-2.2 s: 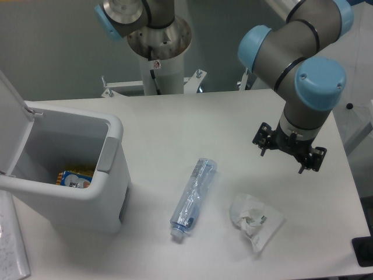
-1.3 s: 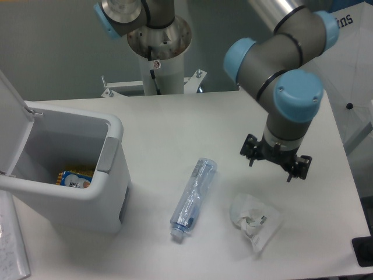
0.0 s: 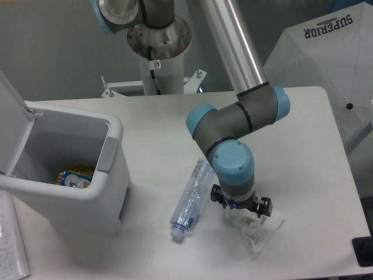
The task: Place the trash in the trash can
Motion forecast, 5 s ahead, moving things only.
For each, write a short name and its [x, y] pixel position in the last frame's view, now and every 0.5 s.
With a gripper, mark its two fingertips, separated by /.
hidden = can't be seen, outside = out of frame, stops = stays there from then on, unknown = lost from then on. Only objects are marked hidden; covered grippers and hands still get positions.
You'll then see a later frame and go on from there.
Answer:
crumpled white plastic wrapper: [255, 221] [255, 221] [259, 230] [257, 236] [250, 241] [214, 232] [167, 213] [94, 169] [49, 145] [73, 165] [82, 169]
gripper: [259, 214]/[227, 205] [263, 222]/[232, 214] [252, 224]/[238, 220] [247, 225]/[246, 225] [244, 226]/[243, 226] [220, 224]/[217, 223] [161, 198]/[155, 197] [89, 153]/[84, 150] [43, 127]/[28, 119] [68, 139]/[26, 118] [147, 162]/[103, 149]

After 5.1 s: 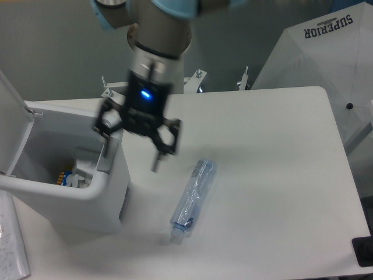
clear plastic bottle: [194, 198] [194, 198] [194, 198] [194, 198] [194, 198] [194, 198] [194, 198] [191, 199] [188, 197] [186, 198] [182, 195]
gripper: [157, 169]/[113, 156] [209, 213]/[168, 205] [208, 232]/[171, 223] [197, 236]/[163, 228] [190, 237]/[158, 229] [189, 237]/[160, 230] [186, 237]/[162, 230] [180, 235]/[168, 232] [177, 233]/[172, 232] [178, 226]/[176, 226] [178, 217]/[178, 217]

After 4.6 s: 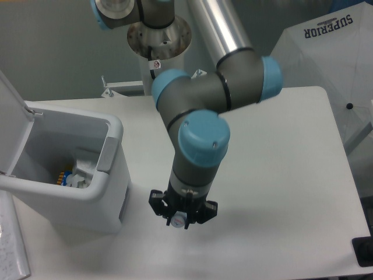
clear plastic bottle: [185, 198] [180, 194] [170, 186] [135, 160] [83, 135] [54, 130] [60, 145] [72, 163] [77, 175] stops
gripper: [177, 223]/[177, 223] [180, 218]/[180, 218] [171, 194]/[171, 194] [128, 150]/[128, 150] [67, 107]/[67, 107] [33, 113]/[33, 113] [34, 128]/[31, 126] [65, 143]/[24, 113] [91, 148]/[47, 119] [154, 164]/[110, 140] [223, 183]/[183, 171]

